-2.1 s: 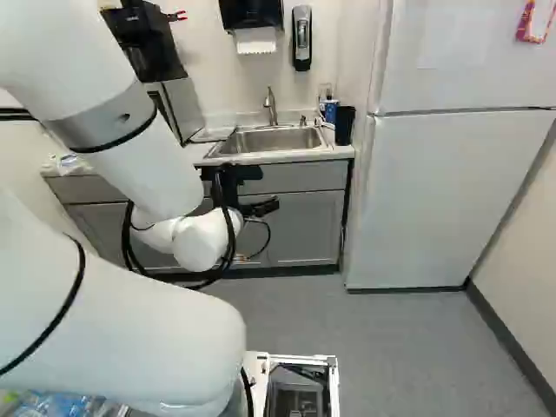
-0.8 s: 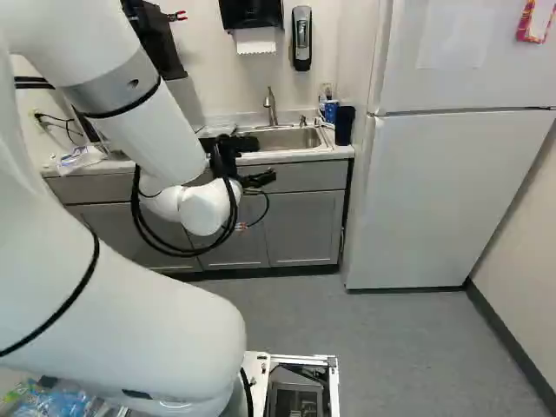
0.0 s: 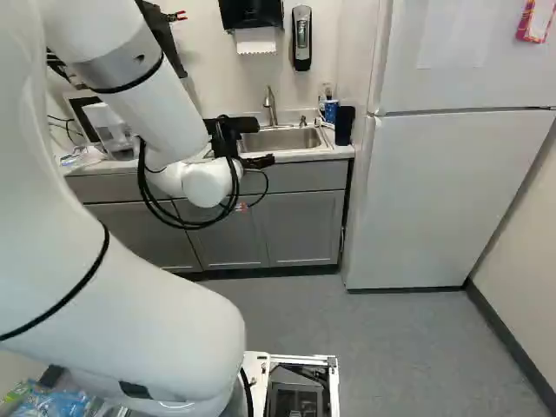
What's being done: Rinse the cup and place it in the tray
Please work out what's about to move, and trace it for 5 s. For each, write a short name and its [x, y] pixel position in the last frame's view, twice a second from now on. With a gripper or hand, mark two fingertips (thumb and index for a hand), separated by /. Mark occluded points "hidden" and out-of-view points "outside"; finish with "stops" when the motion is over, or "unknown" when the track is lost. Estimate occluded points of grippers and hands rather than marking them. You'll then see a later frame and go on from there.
black robot gripper: [219, 161]/[273, 156] [219, 153]/[273, 150] [219, 146]/[273, 142] [219, 139]/[273, 136] [218, 132]/[273, 129] [218, 125]/[273, 121] [218, 117]/[272, 114] [217, 110]/[272, 107] [217, 102]/[272, 99] [216, 95]/[272, 91] [215, 87]/[271, 83]

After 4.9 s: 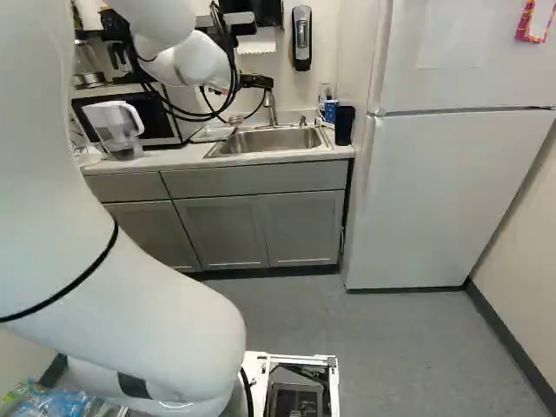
black cup: [345, 125] [345, 125] [345, 125] [345, 125] [345, 126] [345, 129] [346, 132] [346, 134] [344, 136] [335, 137] [332, 138]
metal faucet handle: [270, 93] [270, 93] [270, 93] [270, 93] [269, 93] [266, 93] [263, 94] [260, 94] [256, 95] [244, 96] [237, 96]
black robot gripper: [215, 89]/[271, 85] [215, 80]/[270, 76] [214, 71]/[269, 68] stops

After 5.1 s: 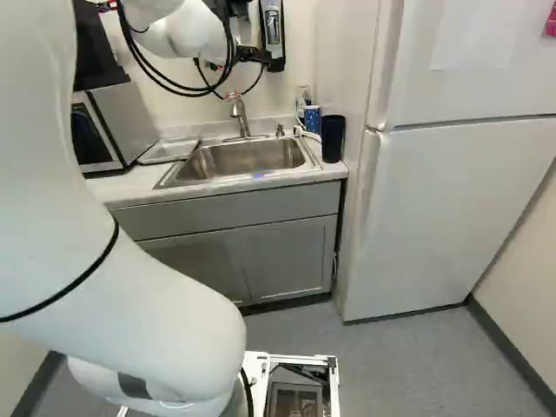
silver game controller: hidden hidden hidden hidden hidden hidden hidden hidden [486, 253] [440, 220] [438, 217]
black robot gripper: [214, 68]/[268, 64] [214, 68]/[268, 64] [214, 68]/[268, 64] [213, 70]/[267, 66] [213, 75]/[265, 72] [213, 82]/[263, 78] [215, 85]/[264, 82] [218, 89]/[265, 85] [221, 92]/[266, 89] [224, 92]/[268, 89] [225, 92]/[268, 89]
human hand on the left: outside outside outside outside outside outside outside outside [503, 217]/[439, 222] [449, 191]/[402, 204] [446, 189]/[401, 203]
human hand on the right: outside outside outside outside outside outside outside outside [512, 252]/[441, 284] [460, 214]/[412, 251] [458, 208]/[414, 248]

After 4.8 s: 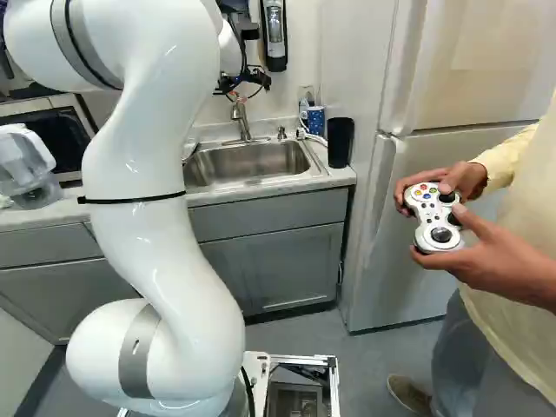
silver game controller: [437, 217] [440, 216] [441, 217] [441, 217] [441, 217] [438, 220] [434, 219] [434, 219] [436, 221] [439, 221] [445, 229]
human hand on the left: [444, 189]/[400, 203] [449, 188]/[404, 202] [448, 189]/[405, 202] [447, 190]/[406, 203] [447, 191]/[407, 203] [440, 192]/[401, 205] [437, 192]/[400, 205] [438, 189]/[400, 205] [440, 190]/[400, 206] [439, 192]/[400, 207] [452, 199]/[404, 212]
human hand on the right: [457, 209]/[413, 248] [460, 207]/[415, 247] [460, 208]/[415, 246] [460, 209]/[414, 246] [460, 210]/[414, 245] [461, 210]/[410, 248] [457, 208]/[407, 248] [453, 210]/[406, 247] [451, 216]/[407, 248] [465, 216]/[409, 248] [476, 227]/[412, 258]

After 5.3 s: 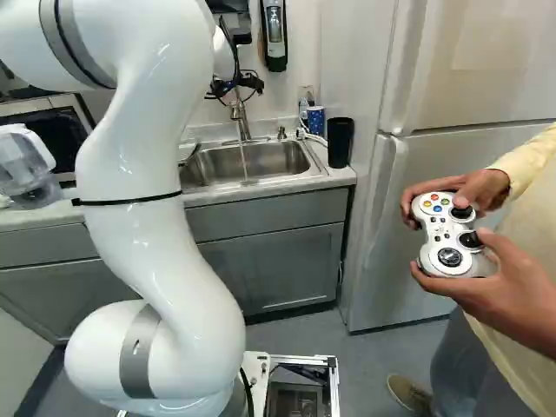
silver game controller: [449, 235] [455, 255] [454, 265] [455, 270] [455, 274] [454, 275] [448, 269] [438, 264] [431, 264] [431, 269] [429, 271]
black robot gripper: [218, 96]/[261, 93] [216, 106]/[258, 102] [217, 116]/[259, 113] [222, 125]/[264, 123] [224, 127]/[266, 124] [227, 126]/[269, 124] [236, 124]/[279, 124] [247, 121]/[292, 125] [259, 119]/[305, 128] [270, 118]/[315, 133] [285, 121]/[326, 145]
human hand on the left: [460, 203]/[407, 215] [467, 221]/[408, 227] [467, 230]/[408, 235] [467, 234]/[407, 239] [462, 239]/[410, 242] [455, 241]/[413, 244] [445, 235]/[410, 238] [435, 231]/[405, 235] [427, 233]/[399, 235] [427, 237]/[397, 237] [425, 239]/[395, 238]
human hand on the right: [482, 233]/[414, 264] [493, 253]/[415, 286] [490, 259]/[415, 295] [490, 264]/[415, 301] [485, 272]/[417, 304] [480, 275]/[418, 308] [471, 269]/[414, 304] [456, 265]/[406, 301] [442, 266]/[400, 305] [443, 272]/[399, 311] [438, 273]/[398, 313]

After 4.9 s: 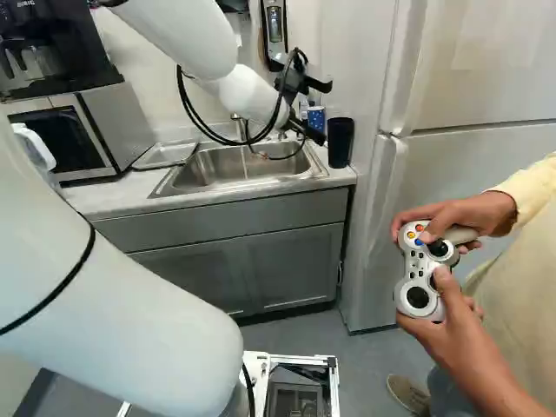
silver game controller: [429, 270] [428, 273] [430, 275] [431, 276] [432, 277] [442, 288] [449, 295] [454, 296] [455, 296] [452, 296] [448, 295]
black robot gripper: [281, 121]/[322, 144] [301, 124]/[339, 150] [307, 124]/[339, 153] [313, 124]/[339, 155] [315, 125]/[341, 155] [311, 130]/[347, 148] [309, 135]/[351, 142] [309, 135]/[352, 138] [308, 132]/[349, 134] stops
human hand on the left: [425, 239]/[395, 238] [425, 242]/[394, 239] [426, 242]/[394, 240] [427, 242]/[395, 241] [427, 242]/[396, 242] [438, 255]/[404, 251] [444, 262]/[409, 256] [447, 260]/[412, 257] [447, 260]/[413, 258] [443, 261]/[411, 257] [436, 263]/[408, 256]
human hand on the right: [440, 272]/[399, 313] [427, 278]/[396, 316] [423, 293]/[396, 316] [419, 308]/[395, 316] [415, 312]/[394, 315] [425, 325]/[404, 325] [438, 323]/[412, 335] [447, 314]/[416, 336] [450, 313]/[416, 336] [449, 309]/[415, 337] [444, 301]/[413, 336]

